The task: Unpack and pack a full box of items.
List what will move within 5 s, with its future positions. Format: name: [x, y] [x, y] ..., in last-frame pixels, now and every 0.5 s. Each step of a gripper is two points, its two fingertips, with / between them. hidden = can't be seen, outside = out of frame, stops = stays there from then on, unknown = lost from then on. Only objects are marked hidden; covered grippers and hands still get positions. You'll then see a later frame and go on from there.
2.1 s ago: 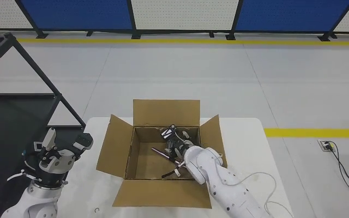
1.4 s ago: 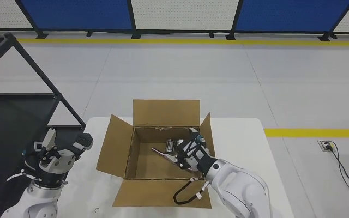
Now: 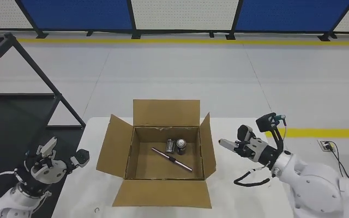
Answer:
robot's left gripper: [89, 154]/[53, 138] [85, 156]/[57, 138] [107, 153]/[85, 133] [128, 152]/[113, 130] [142, 155]/[133, 131] [148, 157]/[146, 133] [149, 155]/[146, 131] [145, 151]/[133, 128] [114, 137]/[85, 117] [113, 137]/[83, 116] [115, 116]/[89, 92]
robot's right gripper: [218, 142]/[240, 129] [203, 156]/[221, 142] [184, 167]/[200, 148] [165, 167]/[185, 151] [162, 167]/[183, 154] [163, 170]/[183, 157] [161, 172]/[180, 157] [165, 179]/[179, 158] [206, 206]/[210, 173] [205, 207]/[210, 174] outside/[228, 196]

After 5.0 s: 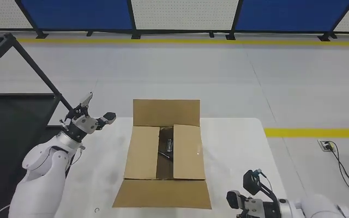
brown cardboard box: [165, 154] [165, 154] [165, 154] [165, 149] [165, 148] [165, 147] [168, 151] [167, 155] stops
robot's left gripper: [115, 116]/[89, 92] [116, 116]/[91, 92] [111, 102]/[88, 80] [121, 102]/[106, 79] [131, 104]/[122, 80] [134, 104]/[124, 81] [139, 108]/[129, 87] [139, 117]/[127, 97] [141, 135]/[134, 111] [138, 131]/[125, 102] [139, 136]/[132, 106]
robot's right gripper: outside/[228, 196] outside/[225, 207] outside outside/[193, 196] outside/[192, 193] [186, 213]/[192, 186] [181, 182]/[191, 166] [178, 170]/[191, 160] [182, 162]/[196, 158] [182, 164]/[195, 159] [181, 157]/[193, 156]

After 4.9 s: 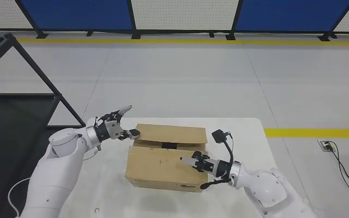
robot's left gripper: [139, 134]/[130, 104] [140, 139]/[134, 109] [141, 145]/[138, 116] [140, 149]/[140, 120] [140, 148]/[139, 120] [144, 146]/[144, 122] [147, 143]/[147, 134] [147, 144]/[148, 139] [148, 142]/[148, 142] stops
robot's right gripper: [181, 158]/[193, 157] [179, 149]/[192, 154] [178, 144]/[190, 151] [179, 144]/[190, 151] [180, 146]/[189, 150] [186, 149]/[193, 153] [190, 148]/[196, 152] [193, 148]/[198, 152] [195, 149]/[200, 152] [197, 153]/[201, 154] [215, 155]/[222, 158]

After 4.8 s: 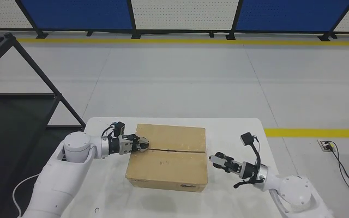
clear tape strip: [224, 172] [224, 172] [224, 172] [224, 172] [224, 171] [225, 166] [227, 159] [228, 159] [228, 156] [230, 153] [230, 153]
robot's right gripper: [210, 158]/[214, 158] [216, 155]/[222, 158] [230, 174]/[229, 183] [227, 173]/[227, 183] [223, 166]/[220, 180] [222, 159]/[216, 173] [234, 148]/[223, 161] [245, 155]/[231, 163] [239, 147]/[226, 159] [246, 144]/[229, 153] [262, 144]/[240, 151]

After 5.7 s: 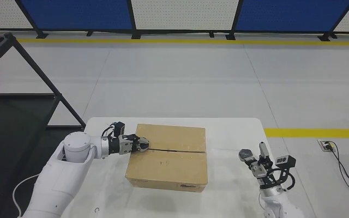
clear tape strip: [231, 152] [230, 148] [225, 144] [217, 141] [207, 140] [203, 139] [196, 140] [189, 141] [184, 141] [182, 143] [181, 145]
robot's right gripper: [264, 142]/[242, 150] [259, 140]/[241, 142] [230, 138]/[225, 137] [196, 131]/[205, 133] [182, 135]/[197, 134] [182, 135]/[197, 134] [160, 135]/[185, 134] [148, 139]/[175, 138] [140, 139]/[169, 137] [136, 138]/[165, 135] [136, 138]/[166, 135]

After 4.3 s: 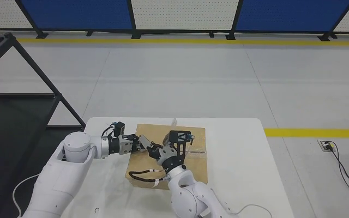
clear tape strip: [182, 142] [181, 144] [181, 145] [180, 146] [180, 146] [180, 147] [180, 147] [179, 146] [177, 144] [174, 143] [173, 142]
robot's right gripper: [139, 137]/[168, 135] [135, 138]/[165, 135] [137, 135]/[166, 133] [145, 131]/[171, 130] [142, 142]/[171, 137] [144, 138]/[172, 135] [150, 141]/[169, 139] [160, 140]/[161, 140] [158, 133]/[158, 133] stops

